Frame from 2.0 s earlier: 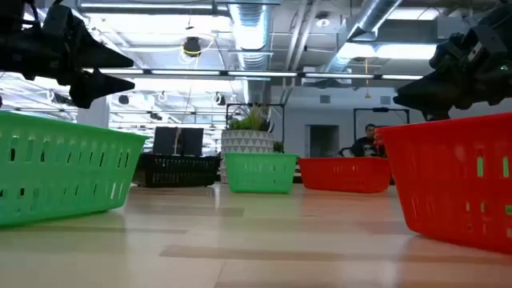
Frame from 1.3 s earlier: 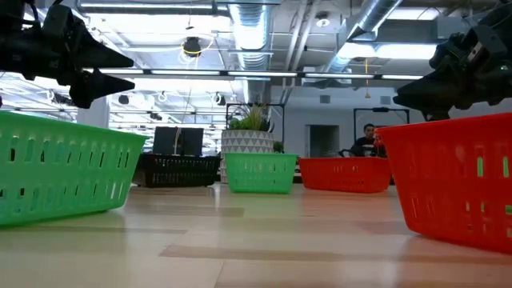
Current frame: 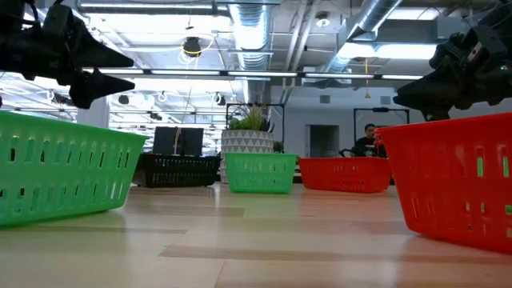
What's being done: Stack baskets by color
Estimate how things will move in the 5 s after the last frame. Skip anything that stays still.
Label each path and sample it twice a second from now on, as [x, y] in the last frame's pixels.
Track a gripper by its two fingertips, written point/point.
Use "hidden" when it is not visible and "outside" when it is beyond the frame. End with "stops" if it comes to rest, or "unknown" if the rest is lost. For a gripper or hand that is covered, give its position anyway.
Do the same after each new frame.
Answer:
robot's left gripper: [135, 86]/[132, 65] [134, 89]/[135, 65] [132, 92]/[137, 65] [132, 91]/[137, 62] [128, 9]/outside outside outside outside [12, 85]/[20, 49] outside outside
robot's right gripper: [399, 96]/[395, 105] [398, 96]/[394, 105] [396, 94]/[393, 104] [393, 74]/[391, 87] outside/[393, 12] [406, 11]/[407, 24] [439, 15]/[434, 31] [436, 23]/[432, 37] [402, 36]/[401, 47] [298, 35]/[302, 48] [284, 41]/[288, 56]

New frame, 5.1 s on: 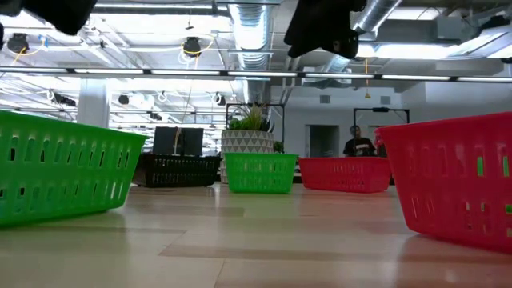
green plastic basket: [50, 167] [54, 167] [95, 153] [186, 78] [248, 36] [260, 22] [263, 21] [262, 26] [263, 27] [269, 24] [279, 23]
robot's left gripper: outside outside [44, 143]/[44, 143] [164, 59]/[164, 59] [229, 14]/[229, 14] [233, 10]/[233, 10] [236, 8]/[236, 8] [236, 8]/[236, 8] [239, 10]/[239, 10] [245, 6]/[245, 6] [255, 0]/[255, 0]
robot's right gripper: [289, 42]/[293, 56] [296, 38]/[300, 53] [297, 39]/[302, 54] [326, 35]/[334, 47] [305, 12]/[312, 18] outside/[318, 5] [294, 2]/[308, 14] [300, 11]/[301, 12] [301, 9]/[304, 11] outside outside/[321, 7]

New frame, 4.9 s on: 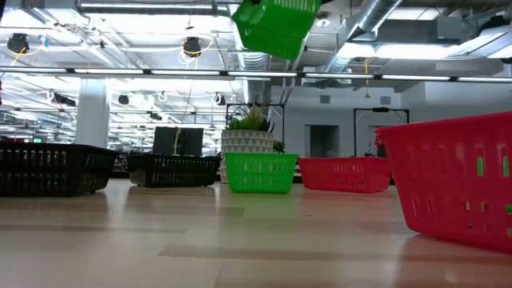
green plastic basket: [277, 22] [290, 24] [285, 59] [276, 109] [267, 130] [264, 143] [266, 167] stops
robot's left gripper: [255, 1]/[255, 1] outside outside outside outside outside outside outside outside stops
robot's right gripper: outside/[319, 3] [319, 11]/[320, 13] [307, 54]/[308, 55] [285, 113]/[286, 114] [279, 123]/[281, 125] [275, 141]/[281, 144] [276, 129]/[288, 137] [386, 86]/[391, 93] [483, 103]/[458, 112] [498, 160]/[463, 159] [484, 166]/[481, 166]

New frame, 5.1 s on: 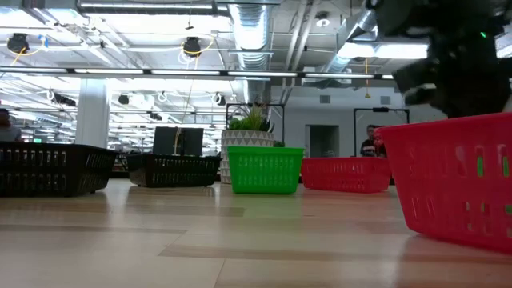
green plastic basket: [266, 167] [266, 167] [266, 167] [266, 167] [267, 167] [267, 167] [272, 166] [273, 166] [281, 167] stops
green plastic basket: [265, 173] [265, 173] [265, 173] [266, 173] [267, 173] [267, 173] [271, 172] [273, 172] [281, 174] stops
green plastic basket: [472, 173] [388, 149] [303, 126] [269, 131] [268, 143] [267, 148] [272, 149] [273, 150] [281, 162] stops
robot's right gripper: [478, 152]/[477, 152] [340, 78]/[340, 78] [287, 100]/[288, 100] [284, 132]/[285, 132] [280, 133]/[289, 139] [277, 99]/[294, 113] [266, 123]/[278, 133] [256, 96]/[266, 106] [254, 121]/[262, 129] [273, 47]/[279, 58] [311, 20]/[316, 34]

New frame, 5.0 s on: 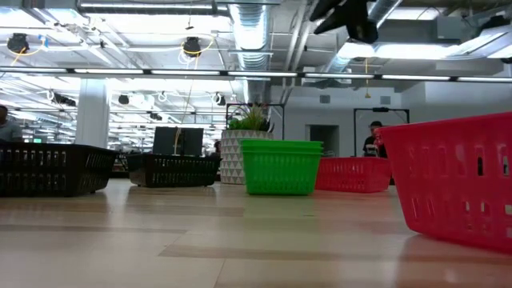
red plastic basket: hidden hidden hidden hidden hidden [42, 70] [224, 81] [318, 30] [376, 54] [388, 105] [399, 156]
robot's left gripper: outside outside outside outside outside outside [208, 68]/[208, 68] [303, 16]/[303, 16] [355, 53]/[355, 53] [385, 110]/[385, 110] [386, 113]/[382, 117]
robot's right gripper: [311, 20]/[316, 34] [317, 27]/[323, 40] [319, 28]/[324, 41] [319, 28]/[325, 41] [321, 26]/[326, 39] [328, 17]/[332, 32] outside outside outside outside outside

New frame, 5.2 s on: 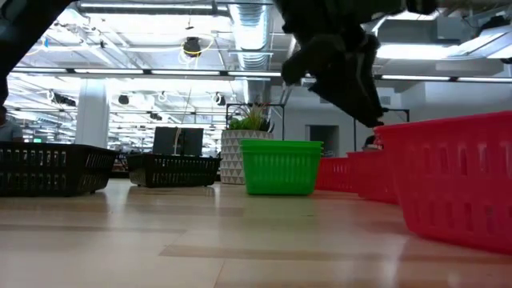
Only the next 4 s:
red plastic basket: [404, 176] [404, 176] [404, 176] [404, 176] [404, 176] [410, 163] [394, 156] [373, 151] [352, 146]
robot's left gripper: [377, 110]/[371, 117] [312, 17]/[306, 8] outside outside outside outside outside outside outside
robot's right gripper: outside [429, 47]/[438, 54] [421, 99]/[442, 114] [436, 143]/[453, 149] [453, 168]/[464, 169] [454, 150]/[456, 150] [408, 84]/[409, 85] [368, 100]/[369, 101] [351, 127]/[352, 128]

